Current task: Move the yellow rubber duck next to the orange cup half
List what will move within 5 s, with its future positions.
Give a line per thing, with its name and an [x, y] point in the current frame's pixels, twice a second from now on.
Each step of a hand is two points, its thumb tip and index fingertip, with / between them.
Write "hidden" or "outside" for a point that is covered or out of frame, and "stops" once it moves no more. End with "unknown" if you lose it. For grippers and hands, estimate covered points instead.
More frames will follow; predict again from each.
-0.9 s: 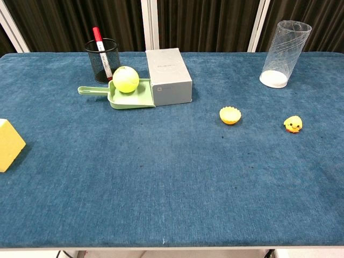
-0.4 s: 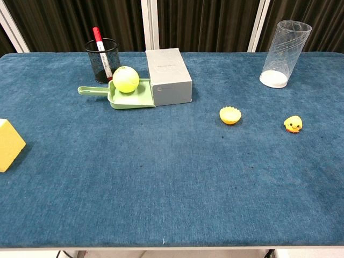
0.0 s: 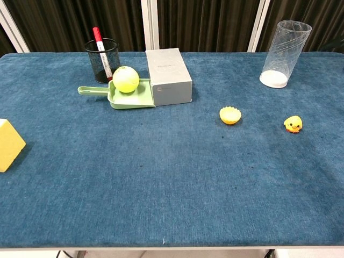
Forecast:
yellow rubber duck: [293, 124] [293, 124] [293, 124] [292, 122] [293, 116] [257, 94] [237, 103] [233, 108] [228, 108] [231, 112] [231, 112]
robot hand: outside [311, 135]/[291, 111] [300, 132]/[288, 114] [298, 131]/[289, 117] [297, 125]/[290, 110] [262, 103]/[254, 88] [242, 111]/[234, 97] [237, 116]/[230, 102] [234, 113]/[225, 101] [244, 101]/[230, 86] outside

